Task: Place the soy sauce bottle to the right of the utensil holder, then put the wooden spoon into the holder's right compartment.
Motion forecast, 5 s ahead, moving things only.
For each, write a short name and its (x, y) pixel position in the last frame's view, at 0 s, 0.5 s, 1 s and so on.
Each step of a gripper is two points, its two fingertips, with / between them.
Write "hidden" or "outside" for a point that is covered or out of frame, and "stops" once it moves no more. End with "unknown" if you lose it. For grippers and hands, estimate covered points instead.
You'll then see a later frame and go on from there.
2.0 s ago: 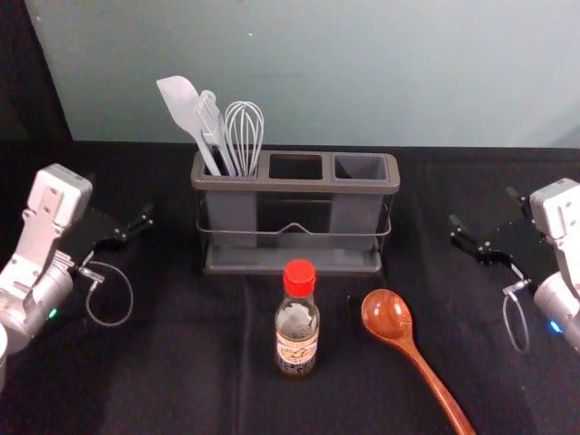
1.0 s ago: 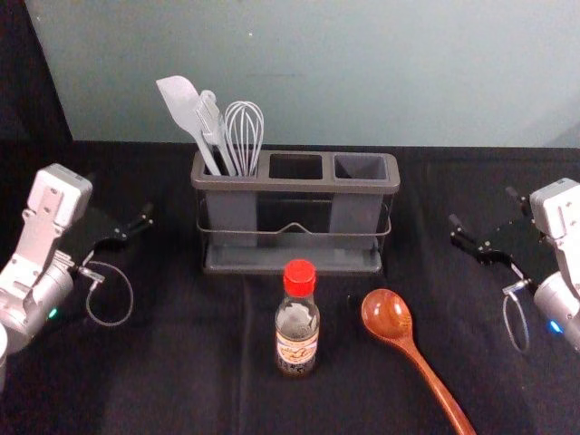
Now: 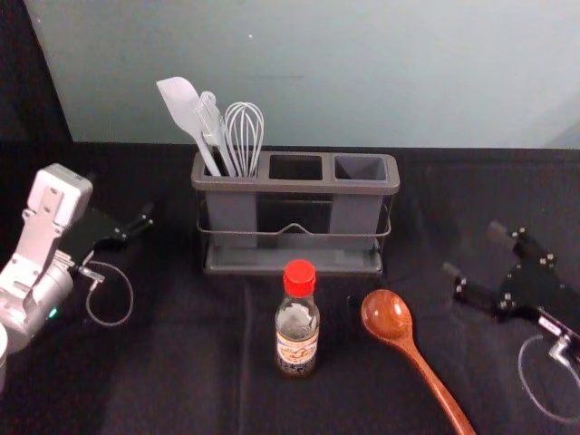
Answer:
soy sauce bottle with red cap: (297, 322) (297, 322) (297, 322) (297, 322) (297, 322) (297, 322) (297, 322) (313, 315) (380, 294) (440, 261) (438, 241)
robot's right gripper: (444, 273)/(487, 233) (399, 325)/(423, 269) (330, 322)/(350, 263) (296, 323)/(315, 263) (280, 313)/(301, 254) (282, 307)/(299, 257) (288, 292)/(296, 270) (296, 285)/(305, 263) (386, 260)/(397, 240) (448, 226)/(460, 209) (459, 200)/(472, 185)

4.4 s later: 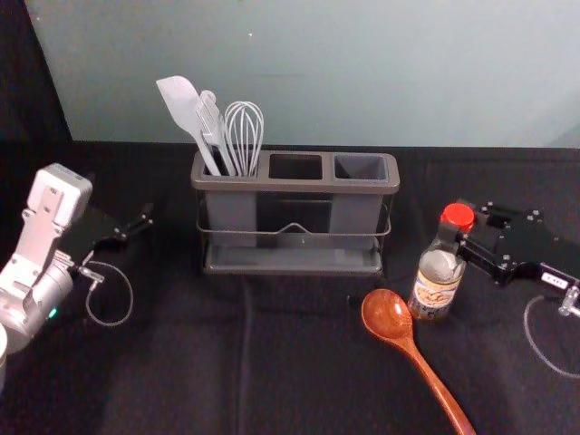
soy sauce bottle with red cap: (440, 265) (438, 245) (436, 225) (430, 213) (420, 214) stops
robot's right gripper: (444, 230)/(456, 212) (458, 206)/(471, 190) (447, 184)/(460, 169) (432, 177)/(445, 164) (422, 180)/(435, 167) (420, 182)/(433, 169) (420, 182)/(433, 168) (412, 189)/(441, 160) (410, 192)/(444, 158) (419, 189)/(454, 152) (443, 211)/(478, 163)

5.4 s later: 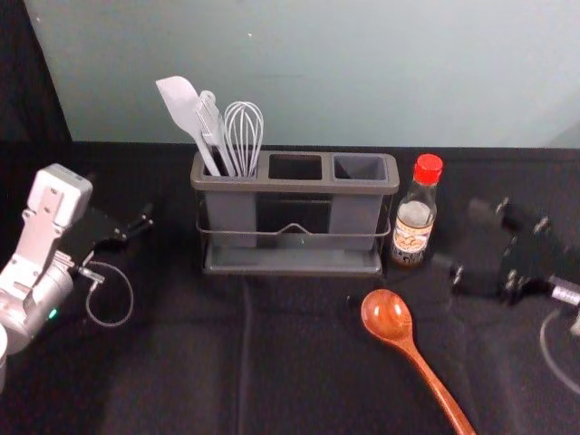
wooden spoon: (412, 353) (412, 353) (412, 353) (412, 353) (411, 353) (410, 353) (410, 353) (410, 353) (409, 353) (408, 353) (405, 324)
robot's right gripper: (437, 265)/(470, 212) (397, 316)/(433, 278) (371, 321)/(408, 285) (368, 329)/(405, 294) (368, 327)/(404, 292) (360, 333)/(397, 297) (358, 332)/(393, 294) (357, 335)/(392, 297) (355, 337)/(390, 298) (357, 334)/(387, 302) (354, 317)/(384, 283)

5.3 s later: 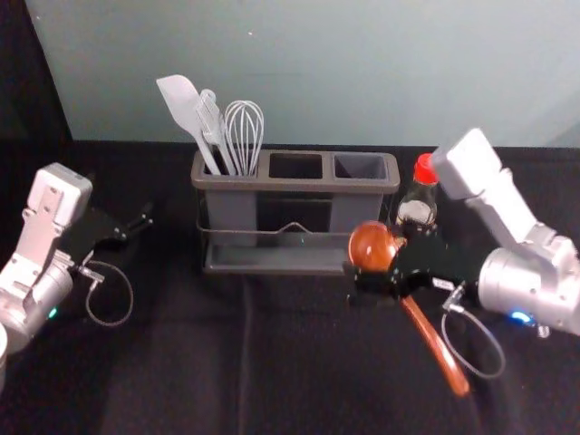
wooden spoon: (402, 296) (400, 198) (383, 109) (366, 85) (348, 61) (342, 61) (340, 68) (339, 77) (345, 94) (352, 114) (354, 134)
robot's right gripper: (349, 273)/(381, 234) (350, 169)/(390, 122) (337, 75)/(386, 31) (312, 32)/outside (302, 16)/outside (299, 21)/outside (295, 29)/outside (296, 43)/(343, 5) (303, 62)/(349, 25) (313, 82)/(360, 47) (318, 100)/(364, 66)

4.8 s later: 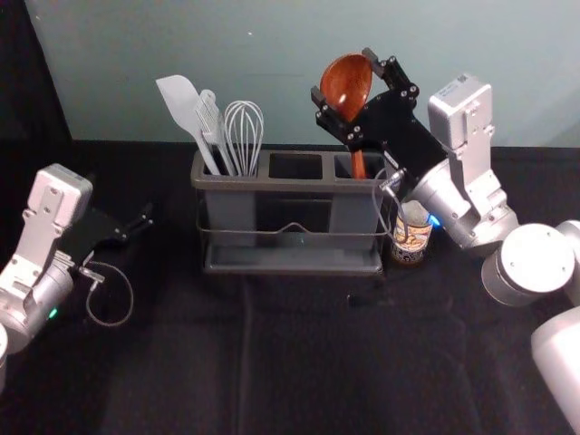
wooden spoon: (353, 128) (355, 142) (356, 153) (354, 161) (349, 166) stops
robot's right gripper: (315, 94)/(362, 59) (319, 108)/(365, 74) (320, 119)/(365, 86) (318, 127)/(362, 94) (315, 130)/(368, 90) (315, 130)/(368, 90) (325, 112)/(382, 69) (369, 114)/(431, 76) (437, 166)/(503, 136) (436, 231)/(496, 208) (418, 253)/(474, 233)

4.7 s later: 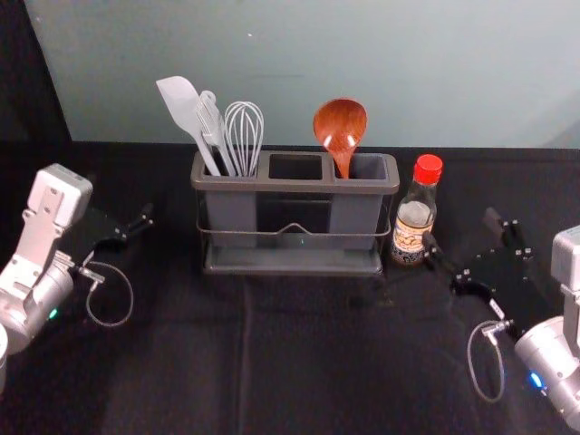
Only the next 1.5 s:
robot's right gripper: (427, 239)/(485, 216) (419, 256)/(473, 237) stops

